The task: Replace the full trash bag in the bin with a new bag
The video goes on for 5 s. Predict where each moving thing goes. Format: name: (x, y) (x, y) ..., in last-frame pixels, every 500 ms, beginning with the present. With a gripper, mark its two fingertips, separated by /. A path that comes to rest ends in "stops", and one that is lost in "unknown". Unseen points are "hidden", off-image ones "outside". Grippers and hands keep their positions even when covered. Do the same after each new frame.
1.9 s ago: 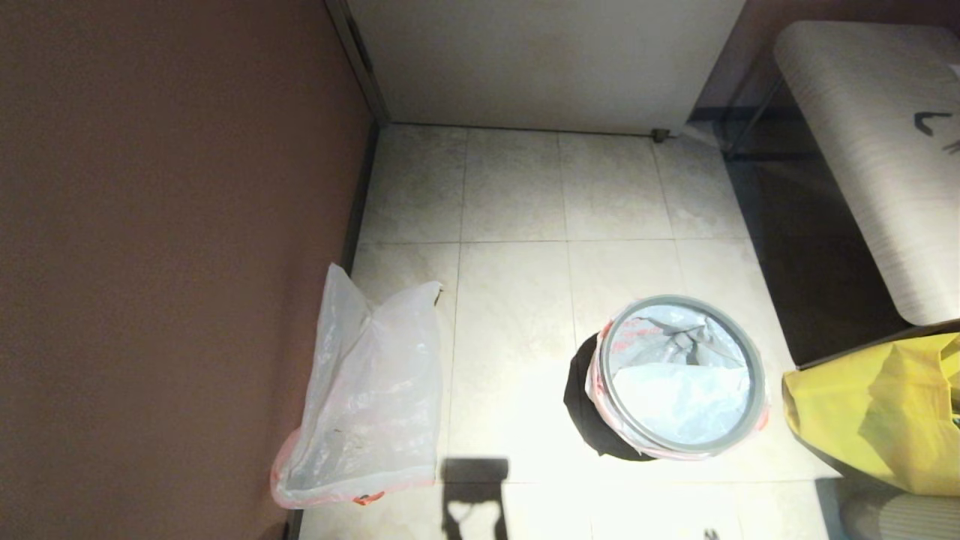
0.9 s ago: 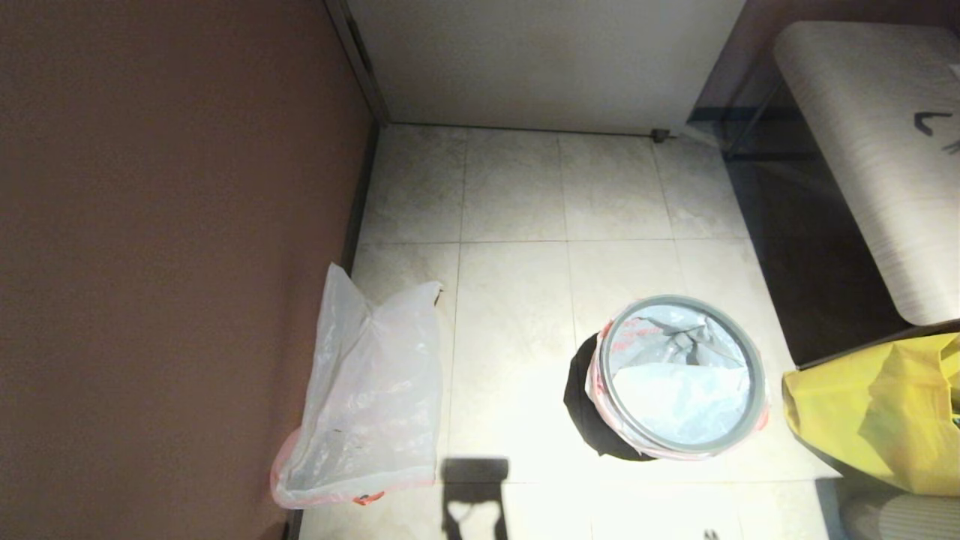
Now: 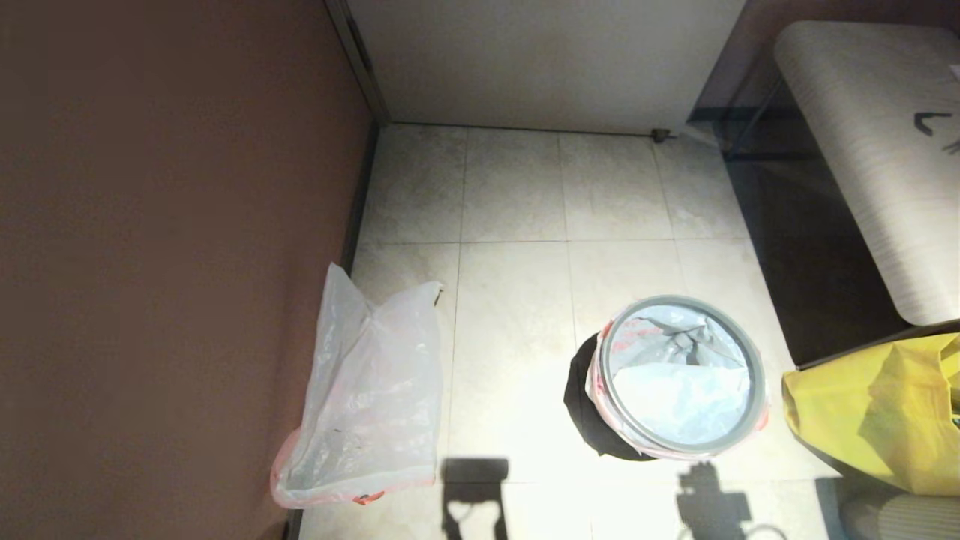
robot's right gripper: outside (930, 366)/(932, 366) (777, 382)/(779, 383) (744, 407)/(772, 417) (736, 401)/(787, 421) (742, 395)/(783, 412) (758, 406)/(759, 406) (755, 406)/(774, 414) (730, 392)/(775, 416) (722, 389)/(775, 420) (719, 387)/(775, 422)

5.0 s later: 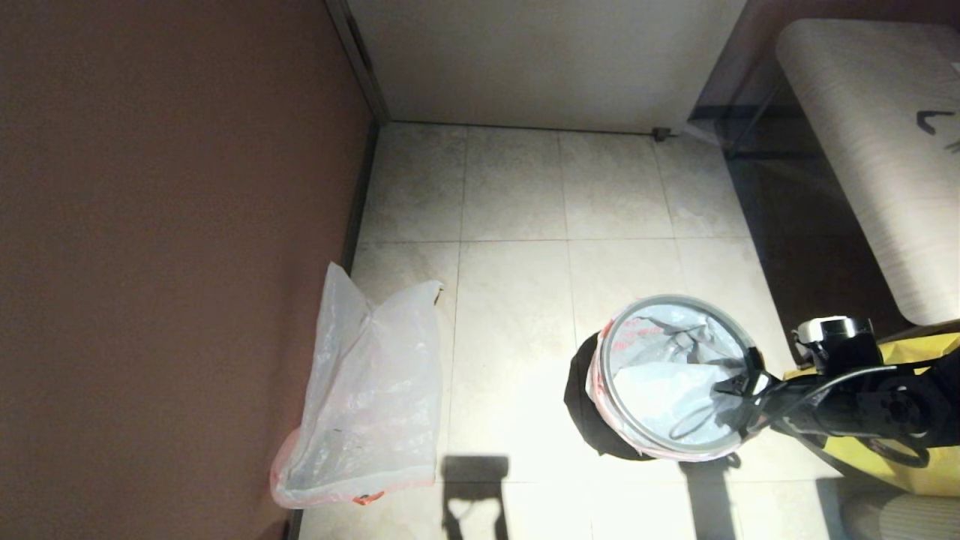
gray bin rim ring: (681, 375) (678, 373) (668, 367) (660, 362) (656, 359) (655, 358) (667, 362) (679, 365) (699, 375) (741, 397) (734, 413)
white trash bag with red print: (677, 380) (673, 378) (664, 372) (656, 368) (651, 366) (649, 365) (653, 367) stops
black round trash bin: (669, 382) (666, 381) (658, 376) (651, 371) (647, 369) (644, 368) (647, 371) stops
robot's right gripper: (719, 387)/(775, 422) (722, 388)/(755, 409) (737, 400)/(739, 401) (740, 397)/(741, 398) (749, 392)/(750, 393) (731, 387)/(732, 388) (753, 390)/(754, 390) (765, 394)/(766, 395) (789, 400)/(791, 400) (802, 410)/(804, 411) (796, 408)/(797, 408)

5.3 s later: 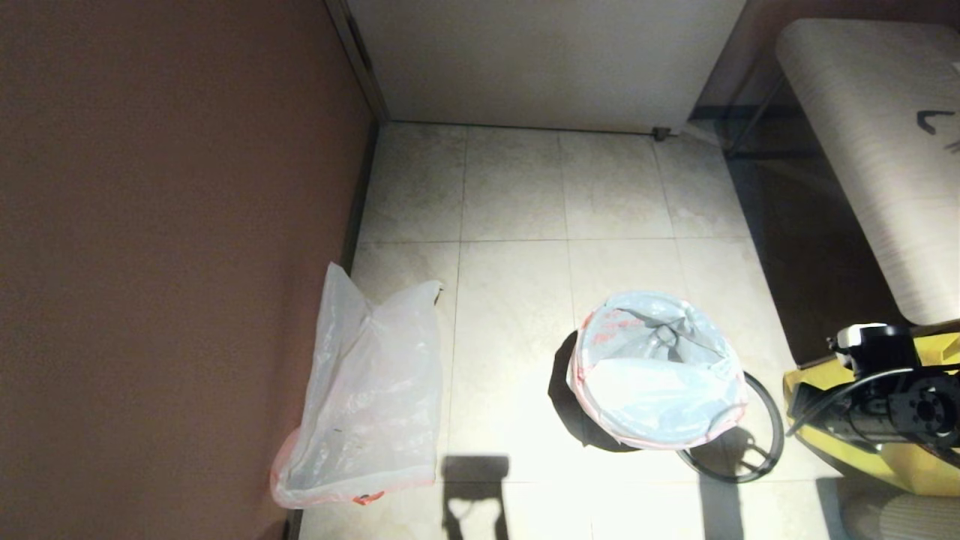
robot's right gripper: (803, 414)/(804, 415) (793, 395)/(794, 395) (777, 408)/(778, 408) (775, 433)/(776, 433) (782, 425)/(783, 426) (762, 428)/(781, 442) (747, 411)/(788, 446) (739, 413)/(790, 449) (743, 425)/(802, 462) (747, 422)/(814, 452) (727, 412)/(791, 432)

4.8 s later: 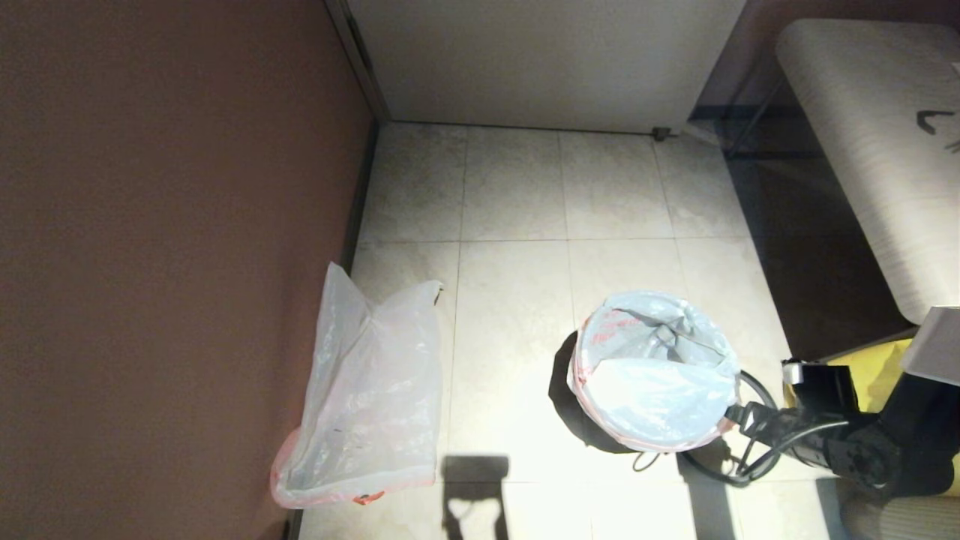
robot's right gripper: (727, 413)/(789, 439) (732, 418)/(799, 438) (750, 431)/(823, 450) (742, 434)/(815, 456) (738, 437)/(811, 457) (746, 432)/(818, 451) (747, 444)/(819, 462) (718, 433)/(783, 451) (704, 418)/(764, 434) (702, 407)/(745, 417) (716, 405)/(717, 406)

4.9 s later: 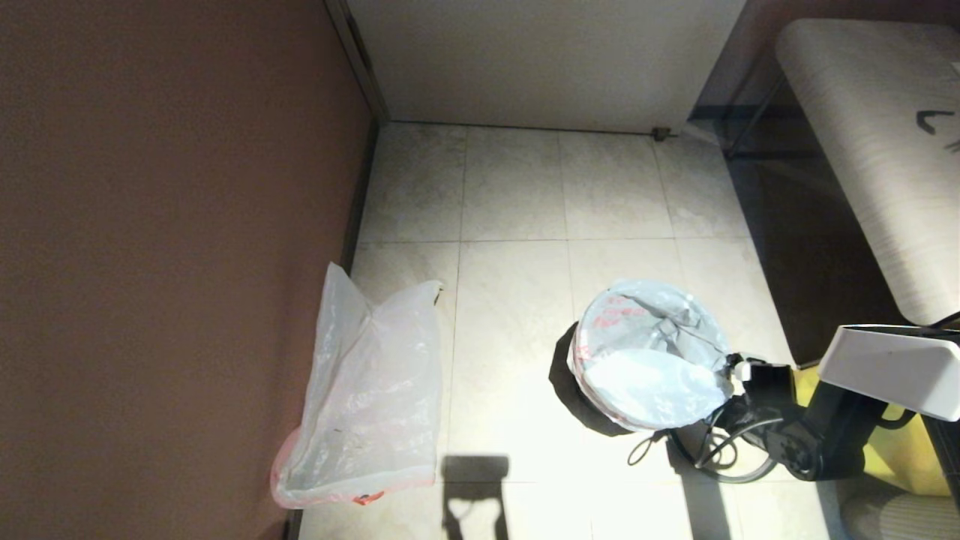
robot's right gripper: (717, 406)/(721, 407) (719, 411)/(720, 411) (710, 409)/(732, 415) (695, 404)/(737, 412) (686, 395)/(734, 404) (681, 387)/(730, 396) (695, 374)/(748, 385) (719, 347)/(776, 366) (730, 342)/(772, 359) (752, 342)/(753, 342) (748, 336)/(749, 336)

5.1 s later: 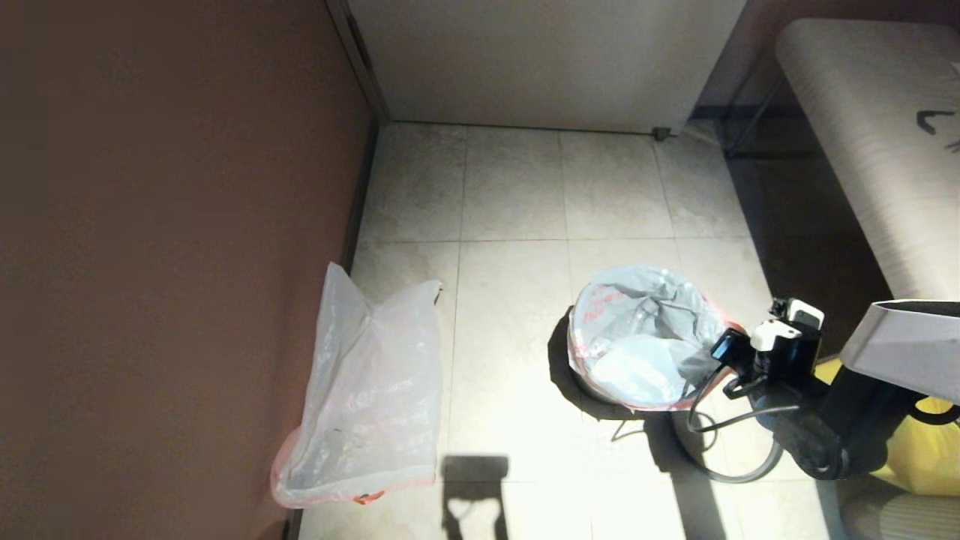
white trash bag with red print: (651, 339) (648, 339) (642, 342) (636, 351) (629, 351) (625, 347) (622, 344) (620, 340) (626, 336) (627, 323) (650, 288)
robot's right gripper: (745, 336)/(746, 337) (725, 331)/(726, 331) (692, 331)/(692, 331) (665, 351)/(666, 351) (656, 359)/(657, 359) (647, 350)/(648, 350) (652, 349)/(653, 349) (665, 349)/(666, 349) (678, 340)/(679, 340) (698, 301)/(699, 301) (765, 208)/(766, 208)

